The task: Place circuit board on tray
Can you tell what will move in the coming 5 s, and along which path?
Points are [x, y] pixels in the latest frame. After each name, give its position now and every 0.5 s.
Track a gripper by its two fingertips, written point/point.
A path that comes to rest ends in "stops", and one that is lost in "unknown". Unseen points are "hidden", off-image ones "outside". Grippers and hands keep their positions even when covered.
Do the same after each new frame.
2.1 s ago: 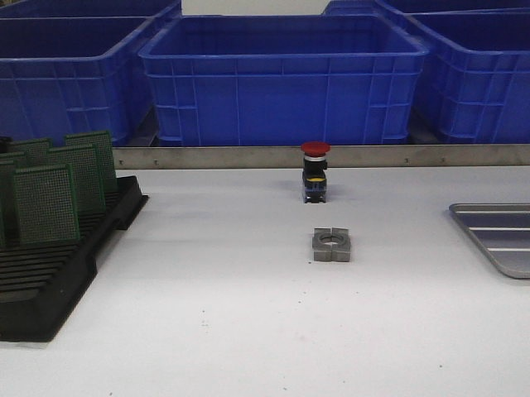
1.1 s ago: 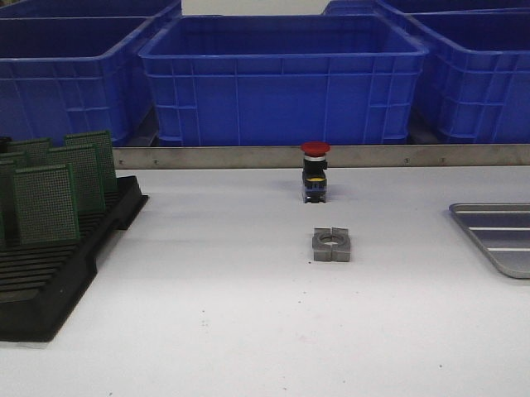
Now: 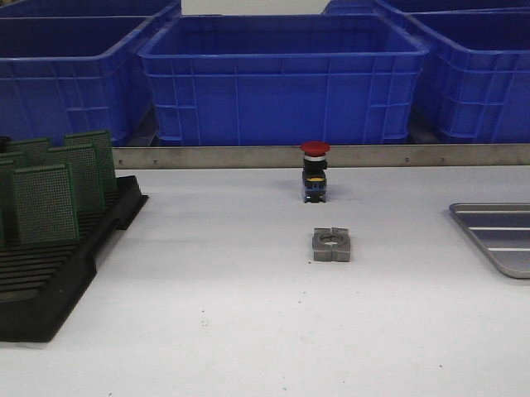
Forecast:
green perforated circuit board: [46, 204] [46, 204] [46, 204] [46, 204] [41, 203] [66, 160] [130, 123] [206, 109] [237, 102] [239, 100] [242, 98]
robot's left gripper: outside outside [22, 122]/outside [36, 182]/outside [29, 201]/[25, 204] [51, 161]/[51, 161] [168, 86]/[168, 86] [229, 95]/[229, 95] [229, 95]/[229, 95] [233, 92]/[233, 93] [235, 91]/[234, 92]
robot's right gripper: outside outside outside outside outside outside outside outside outside outside [469, 47]/[487, 55]

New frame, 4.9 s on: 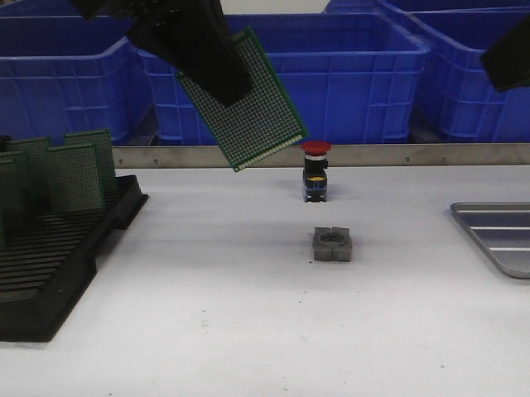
green perforated circuit board: [242, 98] [242, 98] [242, 99] [242, 100] [296, 108] [460, 152] [524, 194] [521, 230] [515, 245] stops
robot's left gripper: [235, 91]/[234, 92] [235, 91]/[234, 92] [234, 91]/[234, 92] [238, 88]/[232, 94] [243, 82]/[226, 101] [244, 82]/[226, 100] [244, 82]/[226, 100] [244, 82]/[226, 100] [244, 82]/[226, 100] [144, 94]/[121, 116] [73, 111]/[59, 137]
robot's right gripper: [507, 48]/outside [339, 92]/[354, 94] [277, 130]/[287, 129] [279, 131]/[279, 131] [334, 123]/[334, 123] outside outside outside outside outside outside

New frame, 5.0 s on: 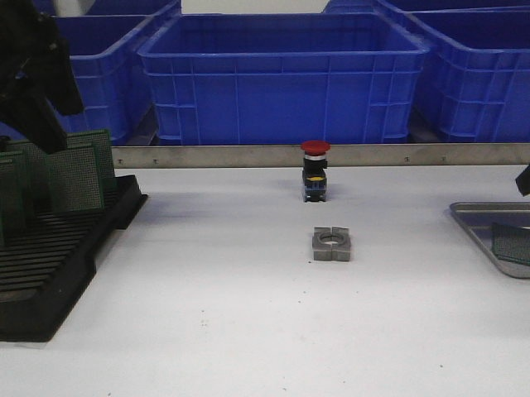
green perforated circuit board: [75, 179] [72, 181] [70, 182] [81, 152] [145, 87] [228, 67] [268, 85] [283, 93] stops
robot's left gripper: [73, 111]/[59, 137] [74, 149]/[58, 176] [73, 169]/[64, 187] [63, 167]/[62, 168] [122, 74]/[122, 74] [255, 91]/[255, 91] [277, 100]/[277, 100] [277, 99]/[277, 100] [278, 99]/[278, 100] [278, 100]/[278, 100] [278, 94]/[277, 106]
robot's right gripper: outside outside outside outside outside outside [445, 77]/[457, 105] [351, 82]/[358, 94] [324, 98]/[332, 103] [318, 115]/[319, 115] [317, 114]/[317, 114]

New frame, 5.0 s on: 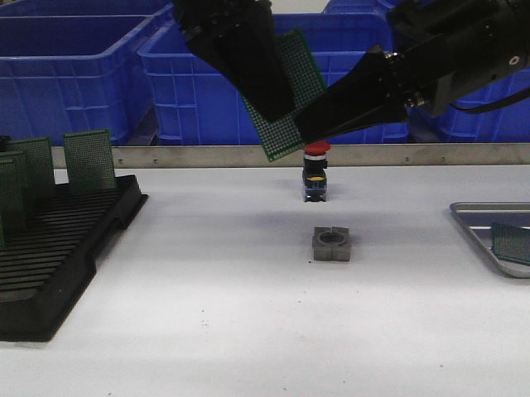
green perforated circuit board: [283, 94] [375, 83] [523, 127] [525, 166] [526, 200] [504, 239] stops
robot's left gripper: [278, 94]/[277, 106] [278, 91]/[277, 110] [278, 91]/[277, 110] [278, 91]/[277, 110] [278, 91]/[277, 110] [278, 91]/[277, 110] [277, 91]/[279, 109] outside outside outside outside
robot's right gripper: [317, 114]/[317, 114] [412, 102]/[412, 102] outside outside outside outside outside [509, 44]/outside outside outside outside

